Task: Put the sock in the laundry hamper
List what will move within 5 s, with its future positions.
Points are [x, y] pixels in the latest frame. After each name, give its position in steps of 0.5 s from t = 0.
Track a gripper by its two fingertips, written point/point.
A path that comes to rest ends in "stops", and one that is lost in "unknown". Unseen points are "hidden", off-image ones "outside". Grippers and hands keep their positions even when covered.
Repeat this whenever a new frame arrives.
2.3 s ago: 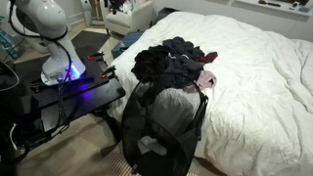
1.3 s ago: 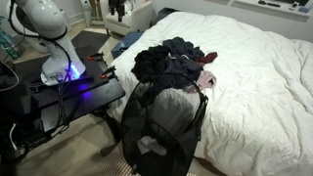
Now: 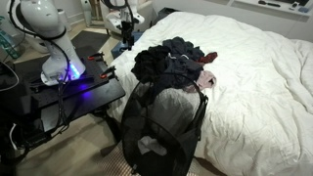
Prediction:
gripper: [130, 50]/[125, 44] [135, 60]/[131, 53] [139, 66]/[135, 59] [140, 69]/[137, 62] [141, 69]/[138, 64] [140, 68]/[139, 66] [139, 66]/[139, 66] [141, 53]/[141, 53] [144, 46]/[143, 43] [136, 56]/[133, 48] [137, 62]/[134, 54]

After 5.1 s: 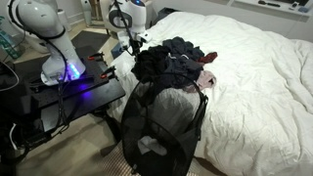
black sock: [140, 61] [140, 61] [140, 61] [140, 61] [141, 61] [141, 61] [141, 56] [147, 49] [153, 46] [157, 50] [160, 63]
gripper: [138, 64]/[135, 56] [141, 68]/[138, 60] [141, 70]/[139, 62] [140, 73]/[138, 66] [140, 72]/[139, 69] [139, 70]/[139, 69] [139, 57]/[138, 56] [145, 39]/[145, 38] [150, 38]/[150, 37] [155, 41]/[155, 40] [160, 49]/[160, 47]

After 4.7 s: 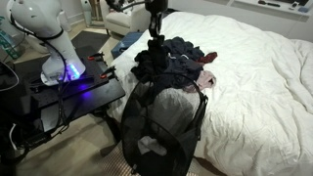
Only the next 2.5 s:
black sock: [157, 55] [163, 70] [171, 94] [167, 113] [163, 131] [159, 146]
gripper: [156, 44]/[157, 43] [165, 55]/[166, 54] [172, 65]/[176, 60] [168, 60]/[173, 49] [163, 51]/[164, 39] [155, 46]/[153, 36]

